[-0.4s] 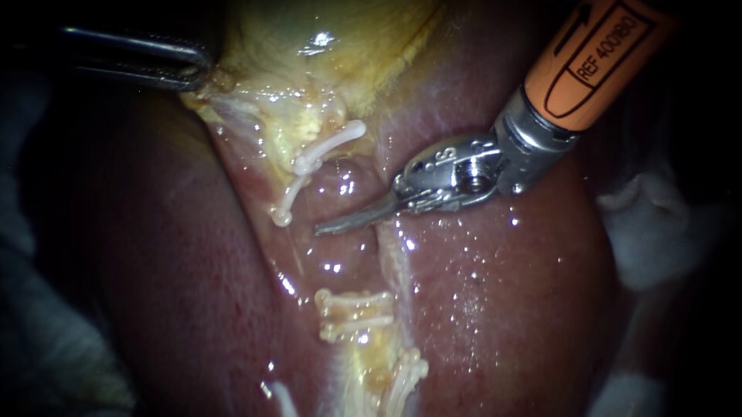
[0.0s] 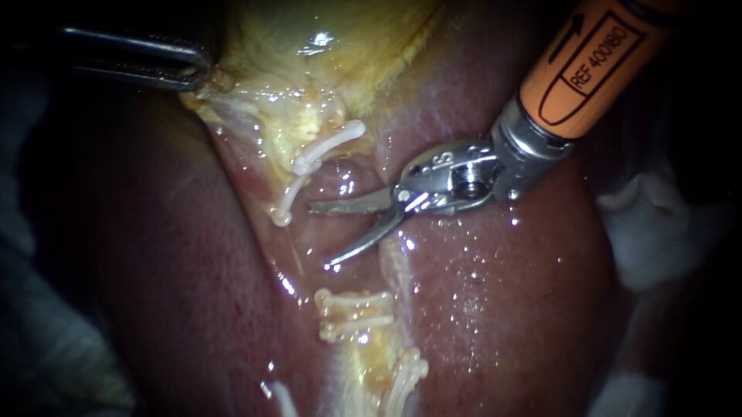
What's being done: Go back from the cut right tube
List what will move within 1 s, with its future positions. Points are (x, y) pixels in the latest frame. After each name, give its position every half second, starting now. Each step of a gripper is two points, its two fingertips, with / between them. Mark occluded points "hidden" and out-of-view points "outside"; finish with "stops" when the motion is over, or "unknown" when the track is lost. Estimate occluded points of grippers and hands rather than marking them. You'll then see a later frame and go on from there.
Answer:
right gripper: (308, 207)/(325, 266) (357, 202)/(359, 264) (441, 199)/(445, 264)

